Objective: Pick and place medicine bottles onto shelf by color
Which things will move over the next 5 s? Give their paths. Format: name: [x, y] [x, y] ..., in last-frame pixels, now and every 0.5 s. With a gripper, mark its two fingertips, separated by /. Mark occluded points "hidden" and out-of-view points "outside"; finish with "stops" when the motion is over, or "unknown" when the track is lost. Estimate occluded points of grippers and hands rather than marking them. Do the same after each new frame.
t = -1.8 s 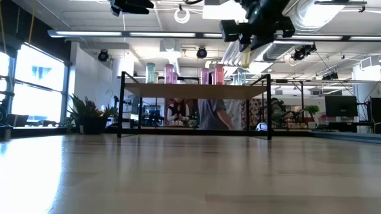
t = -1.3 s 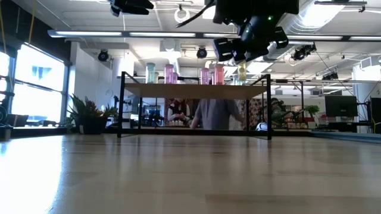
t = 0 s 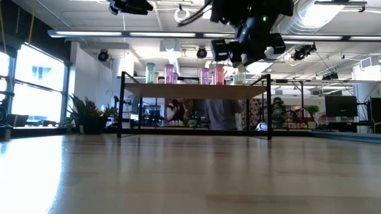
small yellow medicine bottle: [239, 74] [236, 46] [221, 34] [202, 22] [193, 13] [190, 12] [188, 12] [186, 14] [186, 18] [185, 22] [190, 37]
robot's left gripper: [148, 13]/[153, 9] [148, 13]/[153, 10] [161, 26]/[165, 20] [179, 27]/[181, 15] [186, 26]/[188, 13] [187, 21]/[187, 5] [187, 20]/[187, 10] [187, 18]/[187, 12] [187, 21]/[187, 16] [185, 26]/[186, 23] [189, 42]/[191, 40]
robot's right gripper: [235, 67]/[242, 67] [233, 40]/[240, 40] [220, 26]/[225, 28] [199, 16]/[203, 20] [190, 2]/[193, 8] outside/[191, 6] [187, 2]/[189, 8] [187, 2]/[189, 8] [187, 4]/[192, 15] outside/[204, 1] [194, 16]/[197, 26]

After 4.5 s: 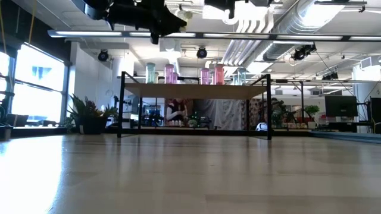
small yellow medicine bottle: [185, 22] [190, 37] [189, 38] [189, 39] [190, 40] [191, 47] [192, 65] [191, 79] [193, 80] stops
robot's left gripper: [185, 27]/[186, 24] [189, 43]/[191, 41] [188, 43]/[190, 41] [188, 44]/[190, 42] [188, 44]/[190, 41] [183, 45]/[189, 38] [173, 27]/[180, 21] stops
robot's right gripper: outside/[204, 2] [194, 17]/[197, 28] [188, 26]/[191, 37] [188, 30]/[190, 35] [188, 30]/[190, 35] [192, 37]/[194, 40] [187, 56]/[190, 59] [186, 72]/[188, 73] [188, 74]/[190, 75] [189, 75]/[191, 76] [189, 75]/[193, 78]

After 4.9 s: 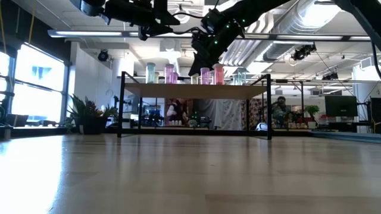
robot's left gripper: [173, 29]/[179, 23] [173, 29]/[179, 23] [173, 29]/[180, 23] [168, 22]/[173, 14] outside [117, 13]/outside [110, 49]/[100, 36] [104, 91]/[102, 79] [106, 92]/[102, 86] stops
robot's right gripper: [189, 75]/[192, 77] [188, 73]/[193, 76] [189, 65]/[194, 68] [190, 53]/[195, 57] [179, 23]/[184, 32] outside outside outside/[263, 8] [285, 46]/[284, 56] [290, 70]/[290, 80] [297, 88]/[299, 99]

